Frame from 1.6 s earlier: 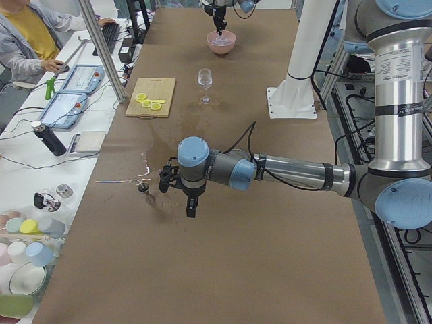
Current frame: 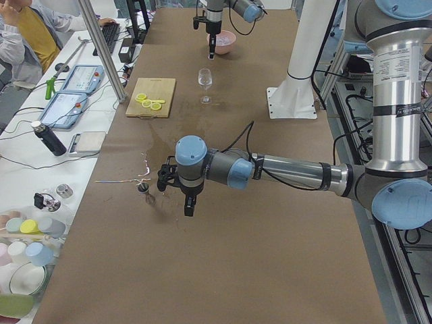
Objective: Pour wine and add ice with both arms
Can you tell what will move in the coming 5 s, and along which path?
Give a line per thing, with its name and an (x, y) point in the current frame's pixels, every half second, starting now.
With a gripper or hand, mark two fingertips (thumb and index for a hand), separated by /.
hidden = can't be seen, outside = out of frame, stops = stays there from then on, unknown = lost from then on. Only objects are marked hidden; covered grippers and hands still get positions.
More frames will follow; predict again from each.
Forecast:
clear ice cube: (211, 58) (209, 61) (207, 65) (204, 68) (205, 75) (205, 82) stops
hand on the left: (8, 4)/(15, 5) (8, 5)/(15, 6) (8, 5)/(15, 7) (8, 6)/(15, 7) (31, 29)/(35, 32) (54, 52)/(56, 57) (60, 59)/(62, 64) (63, 63)/(65, 68) stops
robot's right gripper: (210, 59)/(210, 57) (203, 68)/(204, 66) (203, 69)/(203, 67) (203, 69)/(203, 67) (202, 69)/(203, 67) (201, 69)/(203, 63) (201, 64)/(204, 57) (198, 40)/(198, 33) (202, 12)/(199, 6) (207, 1)/outside (209, 0)/outside

